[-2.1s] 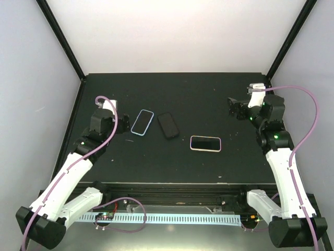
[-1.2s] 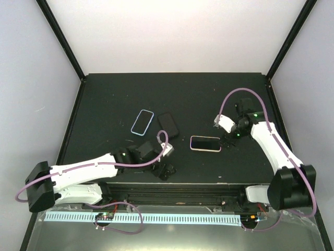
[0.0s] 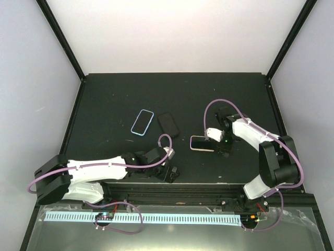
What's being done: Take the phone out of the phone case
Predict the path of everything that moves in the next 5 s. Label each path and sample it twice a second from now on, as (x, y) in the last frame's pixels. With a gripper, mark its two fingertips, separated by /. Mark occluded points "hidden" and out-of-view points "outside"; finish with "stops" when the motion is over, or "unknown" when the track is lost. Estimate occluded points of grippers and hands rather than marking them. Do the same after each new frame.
pale pink phone case: (206, 144) (199, 137) (196, 134) (196, 134) (196, 134) (196, 134) (189, 140) (173, 156) (161, 152) (153, 149) (159, 148)
black smartphone: (206, 144) (199, 137) (196, 134) (196, 134) (196, 134) (196, 134) (189, 140) (173, 156) (161, 152) (153, 149) (159, 148)
robot's left gripper: (163, 168)/(179, 175) (162, 166)/(178, 172) (161, 153)/(178, 160) (183, 129)/(200, 138) (187, 128)/(201, 137) (191, 130)/(205, 139) (190, 131)/(201, 138) (168, 150)/(181, 158) (147, 155)/(161, 156) (145, 150)/(163, 148) (147, 158)/(164, 158)
robot's right gripper: (220, 155)/(225, 139) (214, 137)/(223, 122) (208, 114)/(223, 103) (222, 125)/(240, 121) (221, 124)/(239, 119) stops

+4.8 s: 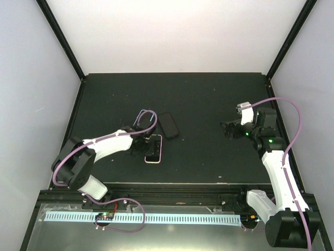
pale pink phone case: (153, 149) (164, 146) (168, 145) (168, 145) (168, 145) (167, 147) (167, 147) (175, 141) (178, 137) (179, 134) (179, 133)
black smartphone: (153, 149) (164, 146) (168, 145) (168, 145) (168, 145) (167, 147) (167, 147) (175, 141) (178, 137) (179, 134) (179, 133)
robot's left gripper: (141, 154)/(159, 153) (160, 156)/(178, 158) (145, 133)/(163, 136) (117, 130)/(136, 130) (110, 128)/(128, 124) (110, 128)/(127, 124) (110, 129)/(127, 124) (127, 130)/(140, 127) (158, 134)/(167, 132) (173, 135)/(179, 133) (177, 131)/(178, 130)
robot's right gripper: (221, 123)/(239, 118) (221, 124)/(238, 119) (201, 132)/(211, 120) (176, 146)/(183, 130) (172, 151)/(179, 137) (169, 158)/(176, 143) (168, 155)/(175, 144) (175, 152)/(183, 140) (180, 149)/(189, 138) (179, 146)/(188, 136) (179, 145)/(189, 134)

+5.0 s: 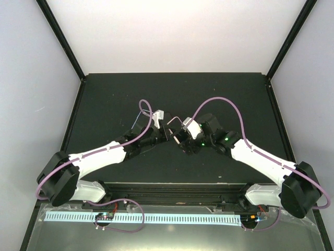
pale pink phone case: (179, 132) (175, 139) (174, 147) (172, 150) (170, 147) (170, 146) (169, 144) (170, 145) (171, 146) stops
black smartphone: (179, 132) (175, 139) (174, 147) (172, 150) (170, 147) (170, 146) (169, 144) (170, 145) (171, 146) stops
robot's left gripper: (177, 130)/(178, 130) (171, 131)/(172, 132) (172, 144)/(173, 146) (172, 141)/(173, 149) (165, 139)/(167, 152) (168, 140)/(169, 143) (168, 141)/(169, 142) (169, 139)/(169, 141) (170, 140)/(170, 141) (172, 139)/(172, 140) (173, 140)/(173, 140)
robot's right gripper: (178, 146)/(189, 134) (181, 149)/(188, 133) (181, 161)/(180, 154) (179, 156)/(179, 155) (179, 153)/(179, 152) (178, 153)/(178, 151) (180, 159)/(178, 147) (186, 166)/(184, 154) (184, 164)/(182, 155) (184, 164)/(182, 158) (186, 165)/(184, 159)

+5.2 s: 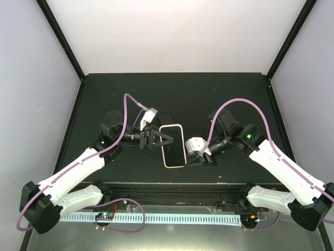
pale pink phone case: (173, 146) (172, 144) (172, 140) (171, 136) (172, 133) (177, 129) (193, 130) (203, 134) stops
black smartphone: (173, 146) (172, 144) (172, 140) (171, 136) (172, 133) (177, 129) (193, 130) (202, 134) stops
robot's left gripper: (173, 140)/(172, 140) (172, 138)/(172, 139) (171, 131)/(171, 132) (170, 131)/(171, 131) (172, 130)/(172, 131) (179, 123)/(179, 124) (172, 111)/(184, 115) (187, 139)/(197, 148) (193, 143)/(201, 152) (199, 144)/(206, 153) (199, 142)/(204, 149)
robot's right gripper: (186, 165)/(183, 159) (185, 163)/(183, 157) (182, 151)/(182, 144) (180, 146)/(180, 140) (178, 138)/(178, 132) (183, 136)/(183, 135) (200, 133)/(200, 133) (206, 143)/(207, 143) (209, 146)/(209, 146) (208, 145)/(208, 145) (207, 144)/(207, 144)

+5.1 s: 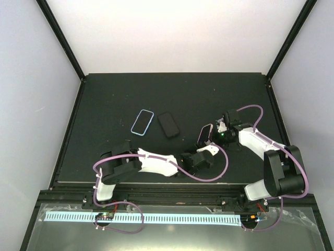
pale pink phone case: (205, 136) (203, 134) (201, 132) (203, 126) (220, 117) (237, 109) (239, 114) (241, 118) stops
black smartphone: (204, 136) (202, 134) (199, 132) (195, 128) (182, 130) (170, 131) (170, 132) (176, 131) (193, 128) (198, 130) (198, 131)
robot's left gripper: (199, 143)/(203, 148) (200, 143)/(201, 144) (195, 141)/(196, 142) (192, 136)/(193, 137) (174, 125)/(175, 126) (164, 139)/(165, 140) (163, 144)/(164, 144) (178, 137)/(179, 138) (197, 132)/(197, 133) (201, 136)/(202, 138) (199, 138)/(205, 147)
robot's right gripper: (207, 143)/(207, 143) (206, 140)/(206, 140) (202, 139)/(202, 139) (201, 134)/(201, 134) (216, 124)/(217, 124) (243, 112)/(243, 112) (246, 118)/(249, 118) (243, 117)/(252, 117) stops

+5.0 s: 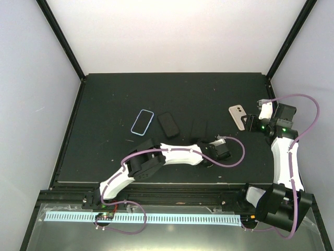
phone with black case: (168, 125) (168, 125) (168, 125) (168, 125) (168, 124) (168, 124) (168, 124) (164, 129) (160, 131) (167, 125) (174, 127)
robot's left gripper: (200, 138)/(205, 147) (177, 122)/(195, 129) (158, 126)/(175, 124) (159, 121)/(176, 117) (158, 123)/(174, 117) (159, 126)/(173, 120) (160, 126)/(173, 120) (159, 126)/(172, 121) (150, 125)/(164, 120) (164, 125)/(179, 121) (164, 127)/(178, 121)
robot's right gripper: (242, 118)/(252, 119) (241, 117)/(251, 118) (239, 118)/(249, 118) (238, 119)/(247, 119) (237, 120)/(246, 119) (237, 121)/(246, 121) (236, 121)/(245, 121) (236, 122)/(245, 122) (214, 123)/(221, 120) (192, 132)/(198, 125) (183, 133)/(187, 128)

